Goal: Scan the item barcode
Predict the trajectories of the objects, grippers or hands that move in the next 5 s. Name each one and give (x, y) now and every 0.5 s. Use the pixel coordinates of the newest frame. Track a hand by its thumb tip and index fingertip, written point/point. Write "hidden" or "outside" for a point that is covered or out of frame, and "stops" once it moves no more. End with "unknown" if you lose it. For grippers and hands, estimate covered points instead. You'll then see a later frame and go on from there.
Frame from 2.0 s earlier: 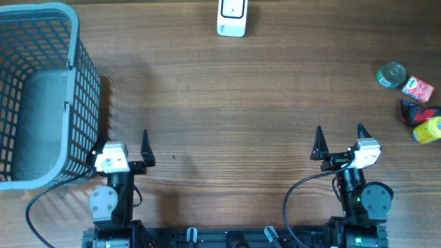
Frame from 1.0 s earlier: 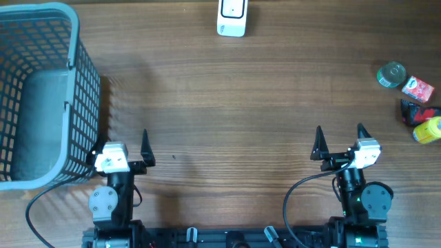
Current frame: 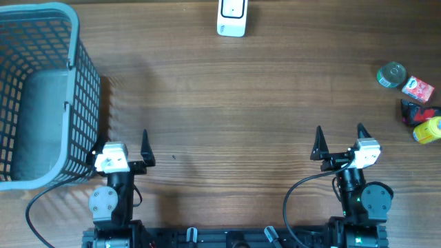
round tin can: (391, 74) (391, 74) (391, 74) (395, 78) (411, 94) (428, 111) (435, 131) (429, 152) hidden hidden hidden
black and red packet: (422, 114) (422, 114) (422, 114) (423, 113) (424, 109) (425, 105) (424, 113) (422, 136) hidden hidden hidden
yellow bottle: (429, 130) hidden hidden hidden hidden hidden (430, 234) (431, 245) hidden hidden hidden
hand on the right: outside outside outside outside outside outside (432, 121)/(414, 109) (427, 143)/(411, 138) outside outside outside

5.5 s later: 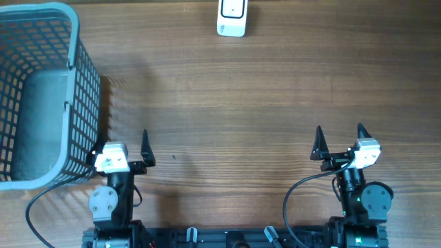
hand on the right: outside outside outside (43, 88)/(61, 95) (52, 116)/(63, 113) outside outside outside outside outside outside

